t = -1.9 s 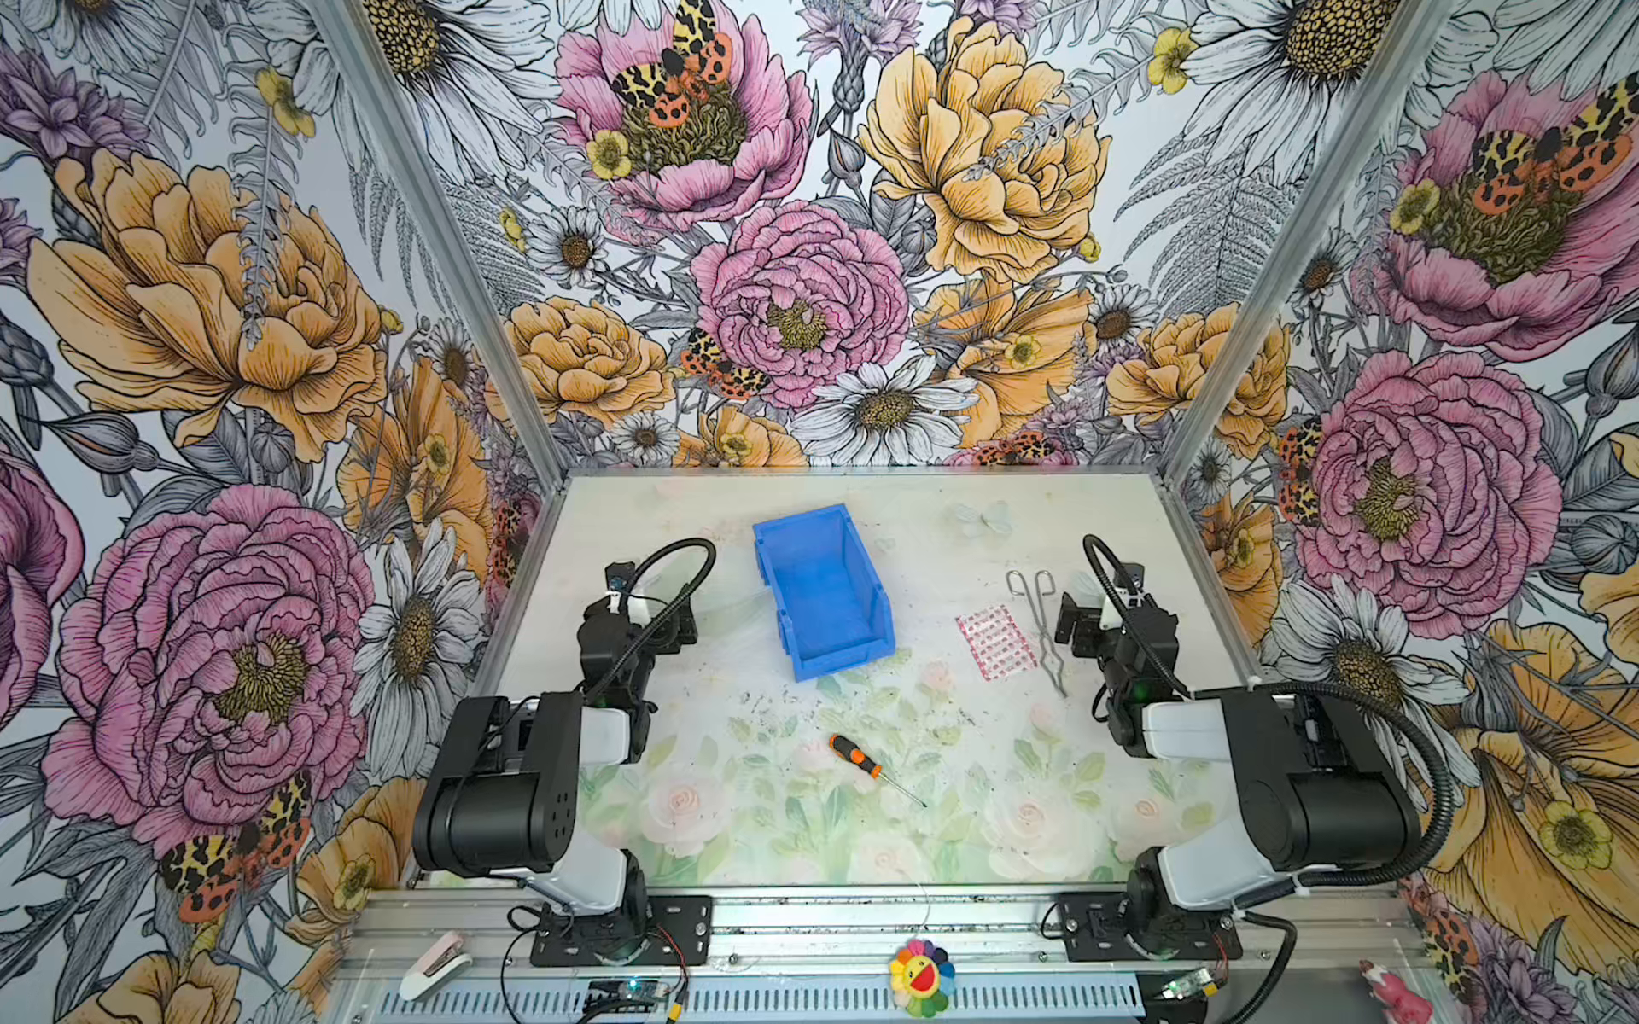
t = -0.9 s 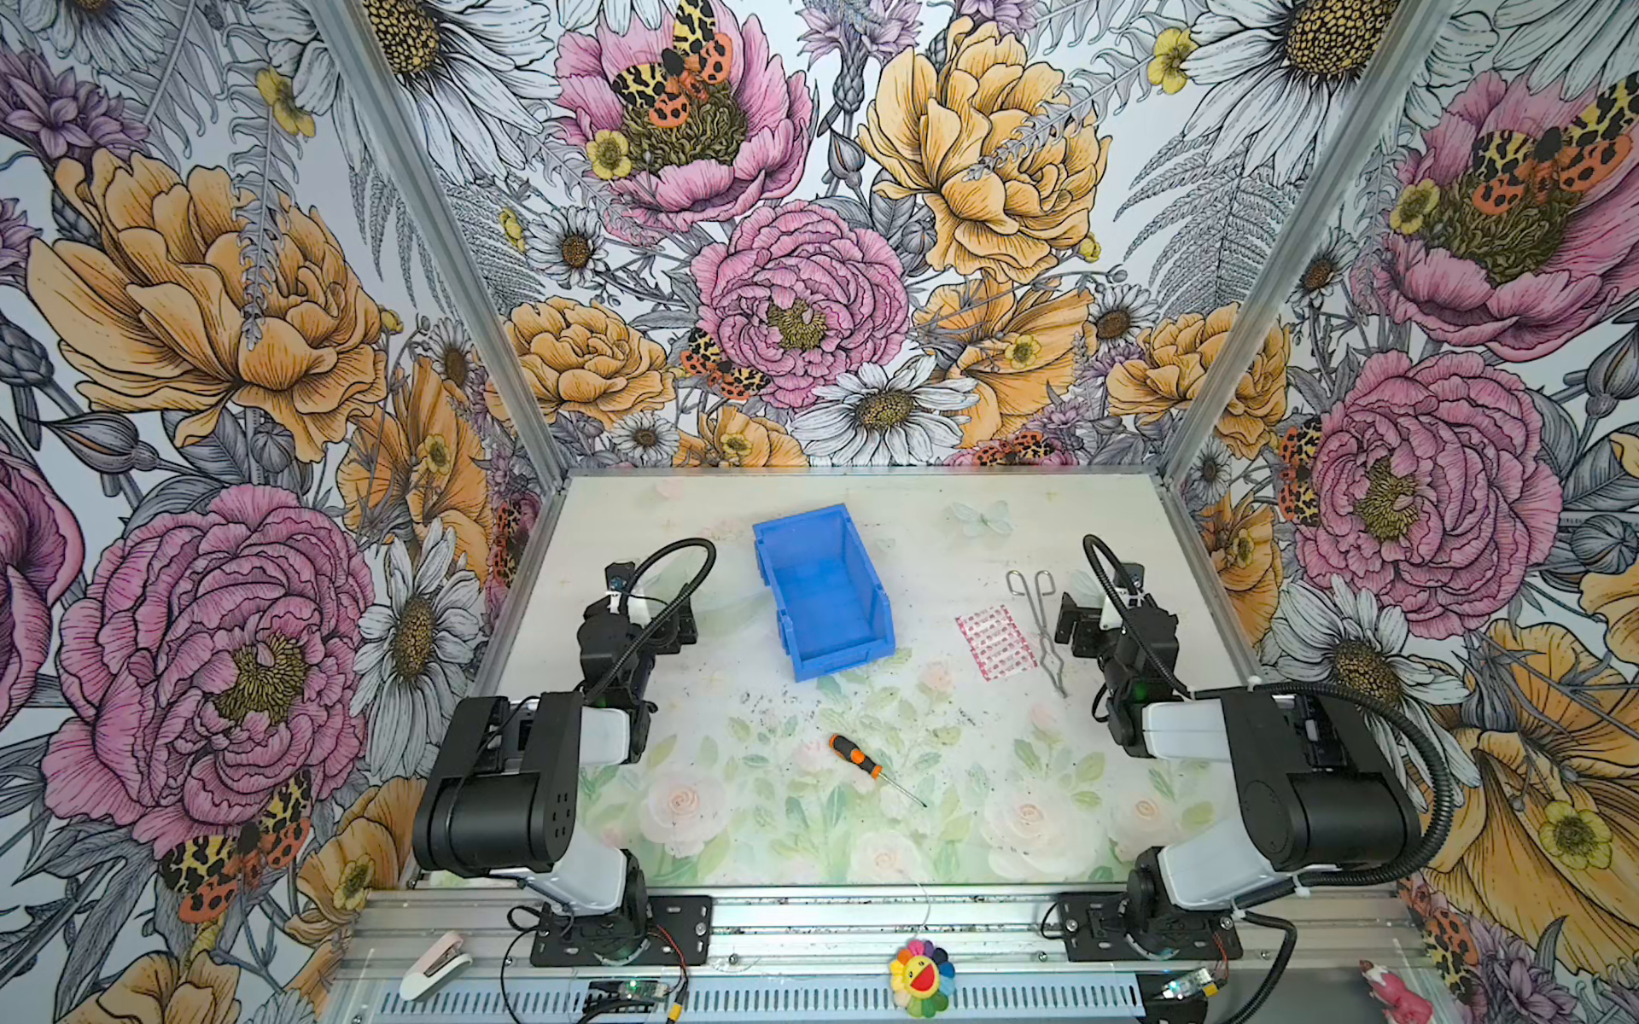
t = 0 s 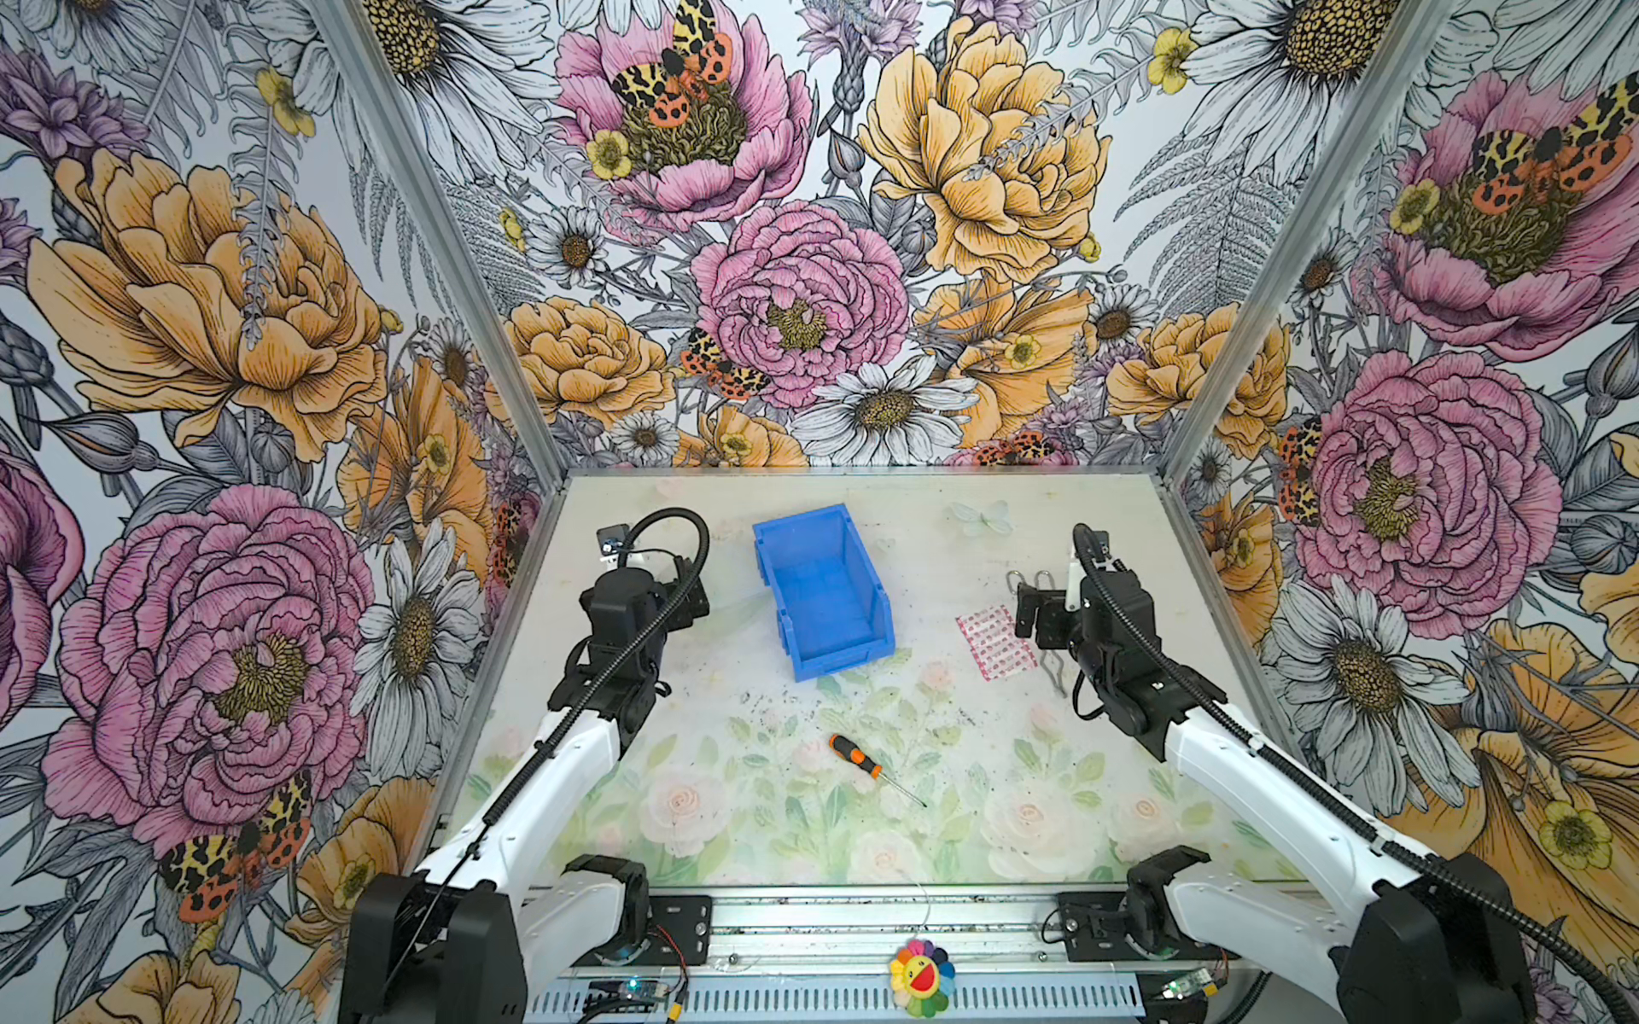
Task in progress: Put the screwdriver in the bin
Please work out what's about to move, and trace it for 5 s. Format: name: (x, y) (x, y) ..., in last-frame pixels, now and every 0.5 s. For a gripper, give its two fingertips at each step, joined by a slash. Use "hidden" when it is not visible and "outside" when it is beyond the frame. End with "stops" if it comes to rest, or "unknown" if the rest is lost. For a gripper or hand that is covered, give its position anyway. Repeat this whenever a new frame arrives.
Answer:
orange and black screwdriver: (868, 765) (868, 765) (868, 765) (868, 765) (868, 766) (864, 771) (870, 746) (860, 674) (825, 601) (818, 582) (824, 587)
left gripper: (635, 604)/(702, 612) (748, 635)/(804, 650) (809, 691)/(866, 698) (827, 729)/(887, 727) (828, 755)/(887, 746) (843, 753)/(879, 751) (854, 727)/(883, 727) (847, 656)/(875, 656) (811, 585)/(839, 583) (803, 566)/(831, 564) (809, 572)/(835, 568)
right gripper: (1019, 635)/(1024, 589) (960, 671)/(950, 625) (958, 686)/(935, 644) (960, 691)/(932, 650) (970, 691)/(942, 650) (980, 691)/(956, 650) (989, 688)/(965, 647) (993, 682)/(970, 640) (990, 675)/(967, 632) stops

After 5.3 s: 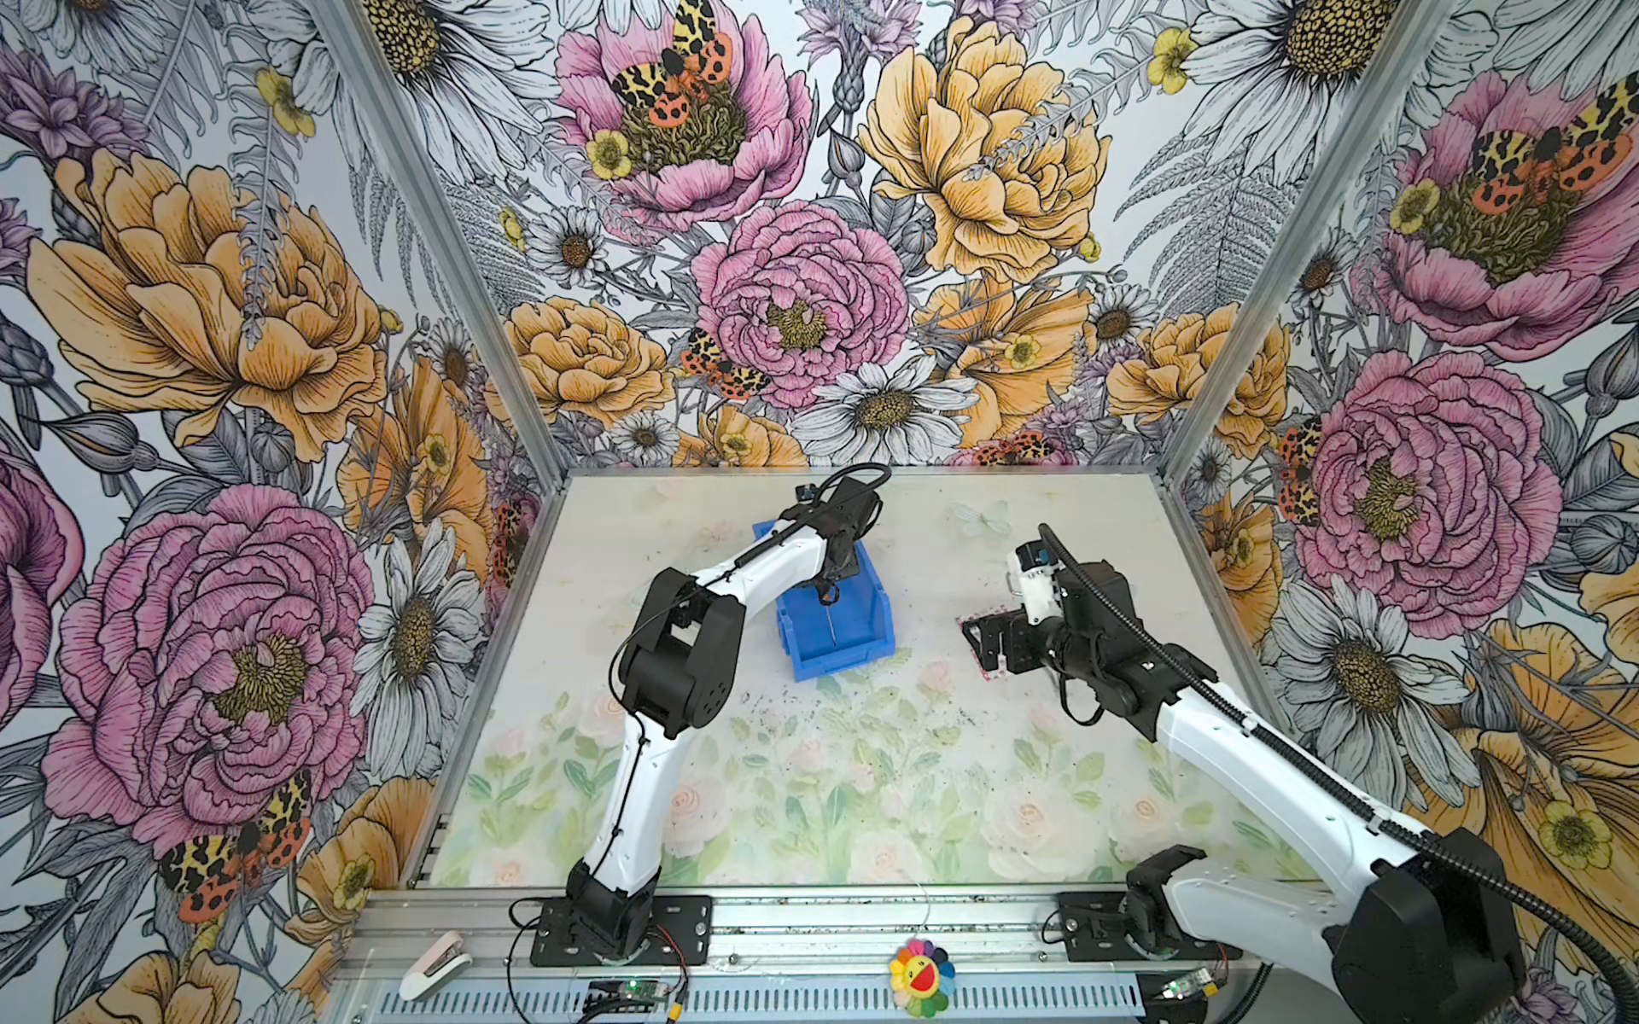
left gripper: (812, 576)/(837, 571) (817, 578)/(850, 573) (810, 589)/(855, 588) (774, 610)/(828, 619) (698, 632)/(760, 646) (608, 658)/(675, 668) (602, 666)/(668, 676) (608, 644)/(673, 654) (615, 620)/(680, 631) stops
right gripper: (988, 668)/(968, 625) (988, 668)/(968, 625) (991, 666)/(972, 622) (997, 659)/(981, 614) (1011, 649)/(1003, 603) (1041, 649)/(1047, 604) (1066, 660)/(1075, 618) (1066, 650)/(1077, 609) (1060, 626)/(1070, 585) stops

